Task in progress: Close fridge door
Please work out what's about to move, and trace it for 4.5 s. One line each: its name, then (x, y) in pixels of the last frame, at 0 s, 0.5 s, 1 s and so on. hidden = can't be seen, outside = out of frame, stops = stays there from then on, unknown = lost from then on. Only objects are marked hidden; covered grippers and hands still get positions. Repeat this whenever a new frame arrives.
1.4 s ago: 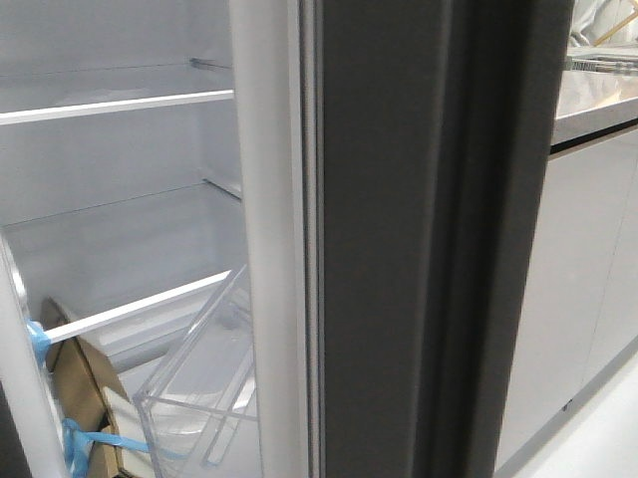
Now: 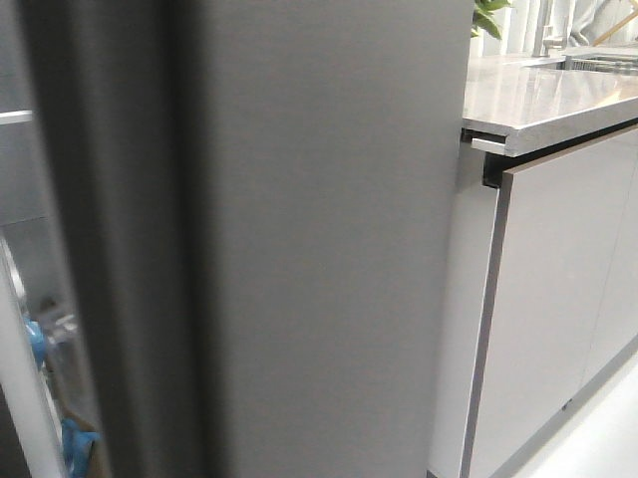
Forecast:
dark gray fridge door: (257, 233) (229, 236) stops

